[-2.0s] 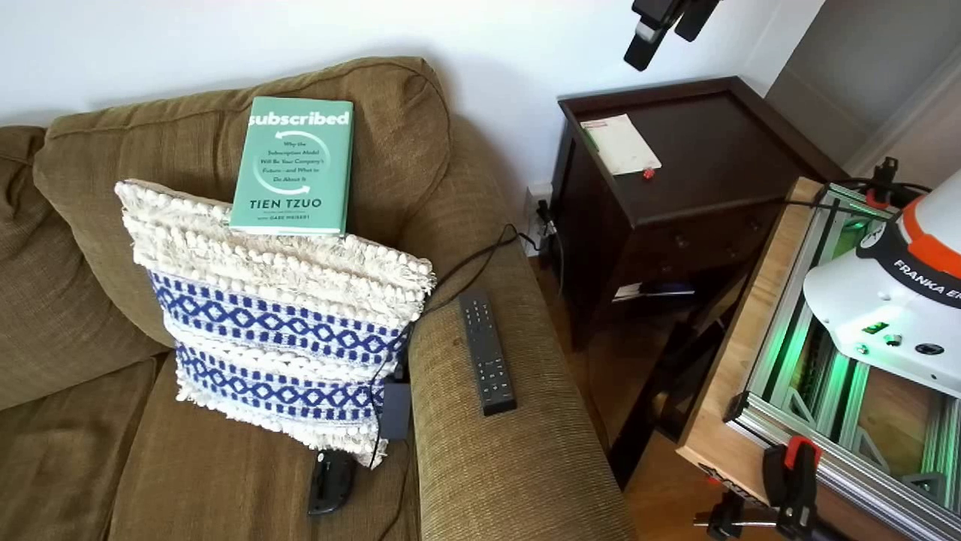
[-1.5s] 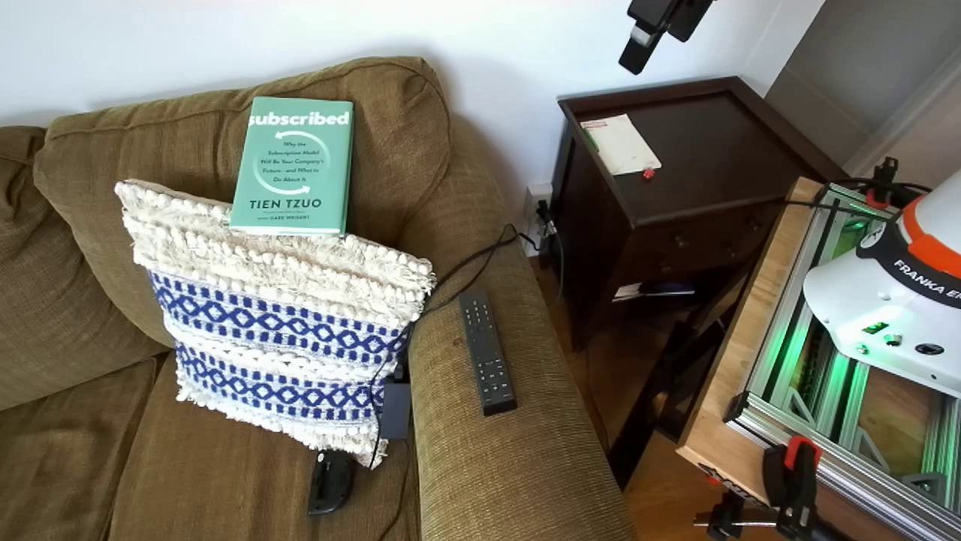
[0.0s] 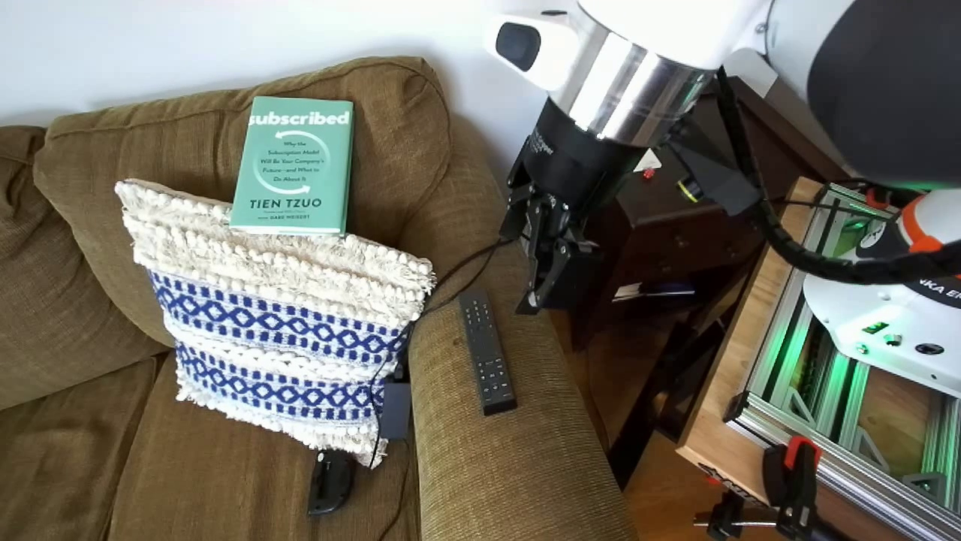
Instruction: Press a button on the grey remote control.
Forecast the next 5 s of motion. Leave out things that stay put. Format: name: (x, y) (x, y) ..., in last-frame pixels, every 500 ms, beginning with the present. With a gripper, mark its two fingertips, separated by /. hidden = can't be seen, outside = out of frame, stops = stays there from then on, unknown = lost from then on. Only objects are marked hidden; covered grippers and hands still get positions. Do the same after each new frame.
gripper: (508, 238)/(524, 307) (500, 252)/(516, 319) (504, 266)/(521, 333) (490, 289)/(508, 347) (490, 308)/(495, 328) (483, 357)/(484, 357) (475, 359)/(475, 360) (481, 379)/(481, 379) (481, 393)/(481, 393) (479, 384)/(479, 384) (478, 392)/(478, 392)

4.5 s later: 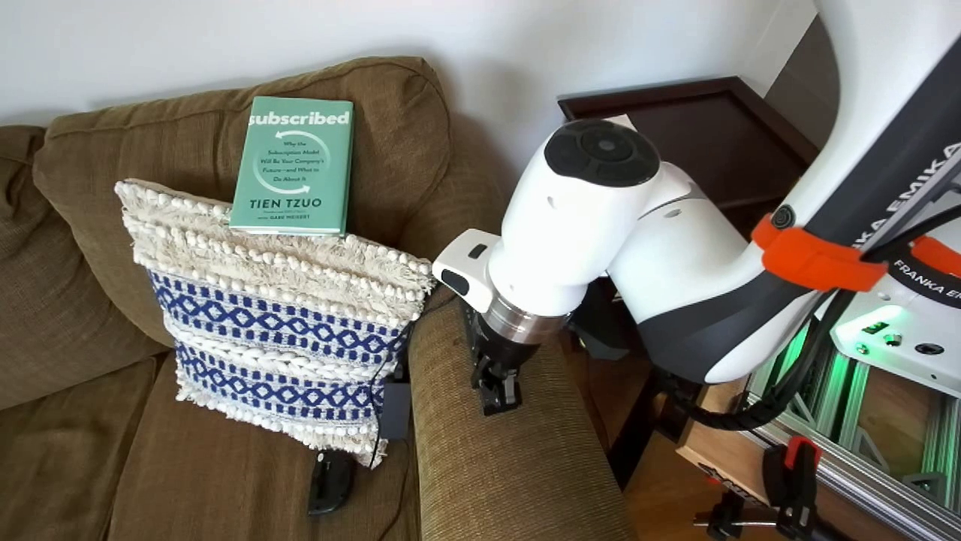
grey remote control: (486, 352) (486, 352) (486, 352) (486, 352) (486, 352) (486, 352) (486, 352) (488, 349) (491, 340) (494, 330) (497, 323)
gripper: (478, 383)/(478, 384) (478, 392)/(478, 392) (476, 392)/(476, 393) (476, 388)/(476, 388) (476, 387)/(477, 387) (478, 388)/(478, 388) (476, 390)/(476, 390) (478, 388)/(478, 389) (485, 378)/(485, 378) (489, 367)/(489, 367) (491, 361)/(491, 361)

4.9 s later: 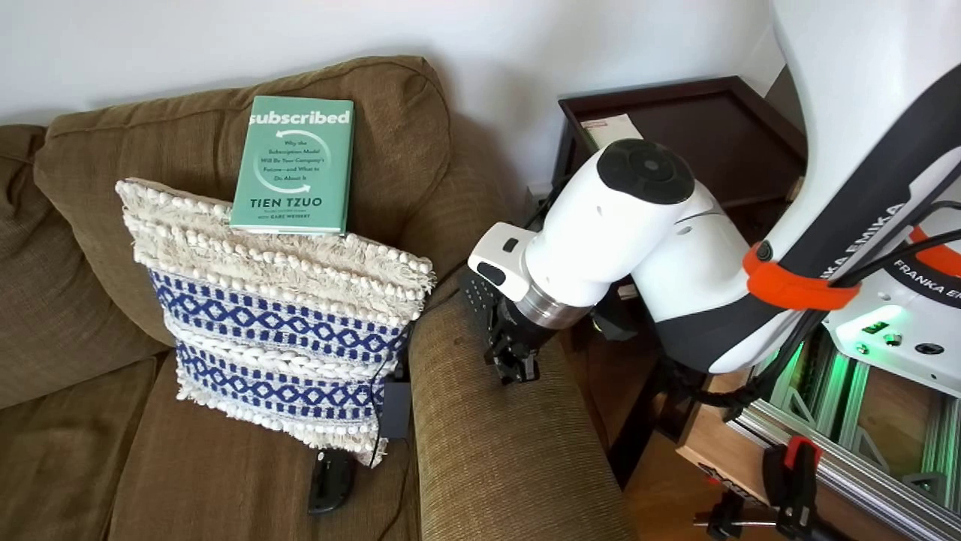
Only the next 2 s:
gripper: (491, 361)/(491, 362) (499, 354)/(499, 355) (495, 374)/(495, 375) (492, 327)/(492, 349) (569, 226)/(572, 282)

